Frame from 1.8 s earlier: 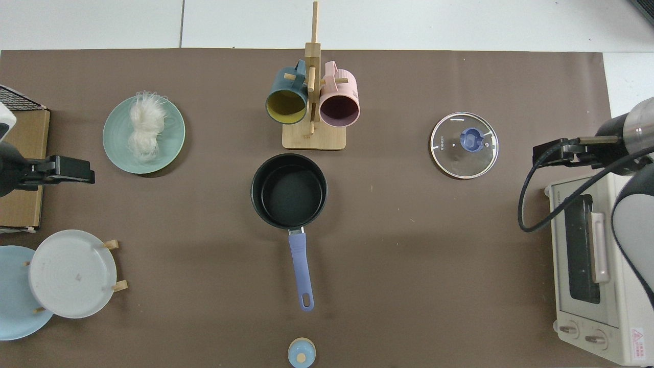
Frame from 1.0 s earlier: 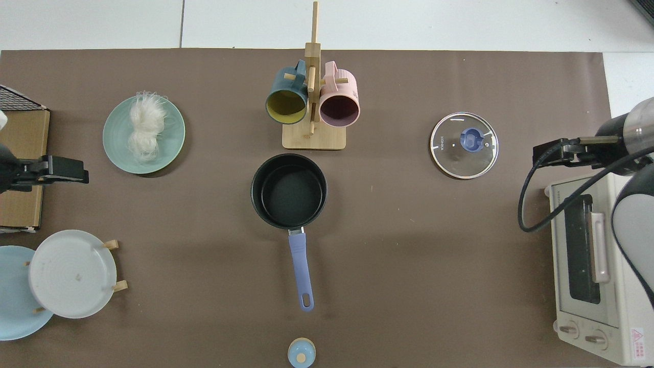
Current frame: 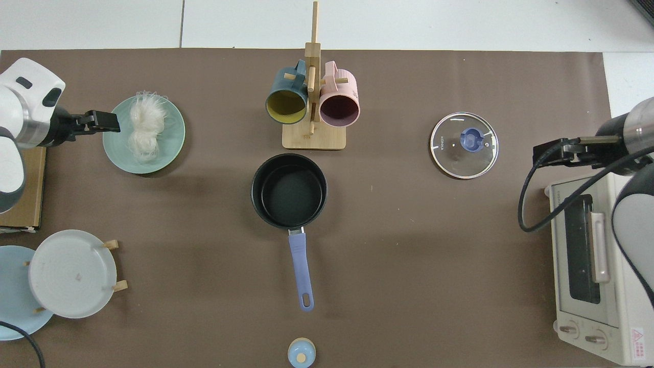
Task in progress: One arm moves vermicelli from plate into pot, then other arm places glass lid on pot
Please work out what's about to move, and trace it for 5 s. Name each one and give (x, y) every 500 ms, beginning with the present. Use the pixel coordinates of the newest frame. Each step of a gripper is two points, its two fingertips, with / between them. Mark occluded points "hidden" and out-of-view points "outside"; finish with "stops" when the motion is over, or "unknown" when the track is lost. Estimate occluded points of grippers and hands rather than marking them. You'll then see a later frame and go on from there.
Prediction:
white vermicelli bundle: (146, 126) (146, 126) (146, 126) (146, 126) (142, 122) (170, 127) (261, 174) (291, 193) stops
robot's left gripper: (116, 128)/(74, 136) (156, 115)/(117, 122) (159, 119)/(123, 125) (167, 122)/(135, 127) (156, 122)/(138, 125) (181, 118)/(160, 124) (293, 171)/(275, 176) (304, 190)/(288, 194) (307, 183)/(285, 190) (268, 149)/(230, 164) (173, 131)/(126, 144)
robot's right gripper: (594, 164)/(539, 163) (599, 165)/(543, 163) (579, 138)/(526, 139) (518, 109)/(474, 112) (497, 121)/(459, 122) (489, 135)/(453, 136) (487, 137)/(452, 139) (491, 143)/(455, 145) (488, 146)/(453, 149) (487, 146)/(455, 148) (483, 146)/(460, 148)

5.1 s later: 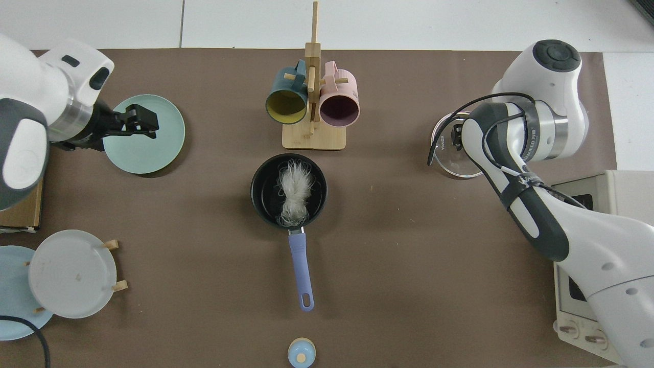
glass lid with blue knob: (464, 144) (438, 150) (382, 167) (304, 189) hidden hidden hidden hidden hidden hidden hidden
robot's left gripper: (153, 134)/(105, 145) (92, 152)/(41, 160) (91, 168)/(42, 175) (88, 169)/(38, 176) (86, 169)/(37, 177) (98, 167)/(47, 172) stops
robot's right gripper: (483, 146)/(460, 147) (482, 141)/(456, 143) (401, 174)/(372, 175) (325, 200)/(297, 199) (319, 179)/(294, 178) (307, 184)/(281, 183) (305, 187)/(279, 187) (304, 190)/(278, 189) (307, 190)/(274, 189) (310, 188)/(269, 188) (317, 178)/(276, 176)

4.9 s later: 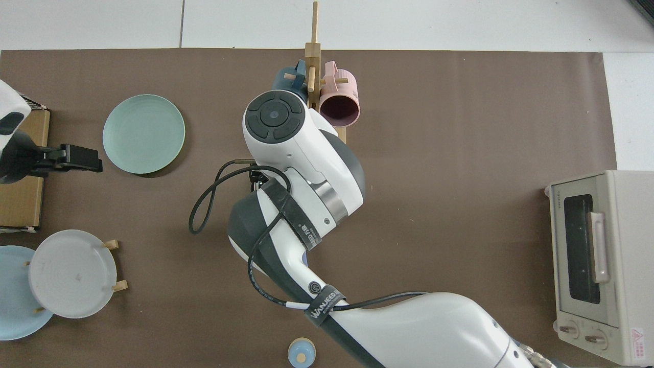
robot's right gripper: (314, 182)/(273, 181) (318, 160)/(291, 157) (305, 151)/(304, 151) (306, 156)/(305, 156) (306, 159)/(305, 159) (306, 160)/(305, 160) (306, 160)/(306, 160) (312, 162)/(306, 162) (339, 152)/(297, 145) (427, 164)/(374, 159) (545, 182)/(492, 182)

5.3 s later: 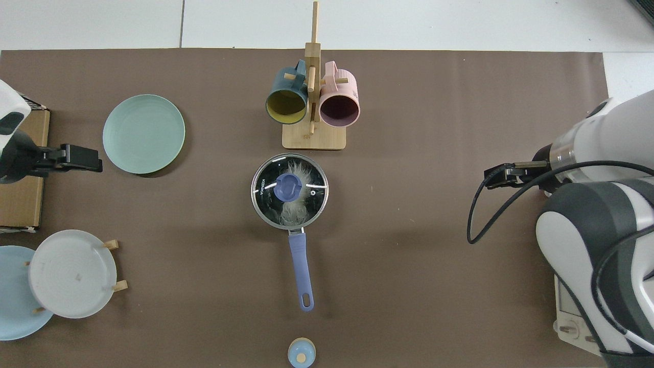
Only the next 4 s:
robot's right gripper: (540, 184)/(491, 184) (537, 171)/(490, 171) (537, 171)/(490, 170) (538, 171)/(491, 171) (541, 172)/(494, 171) (542, 172)/(495, 171) (541, 172)/(493, 171) (545, 173)/(497, 172) (569, 180)/(518, 178)

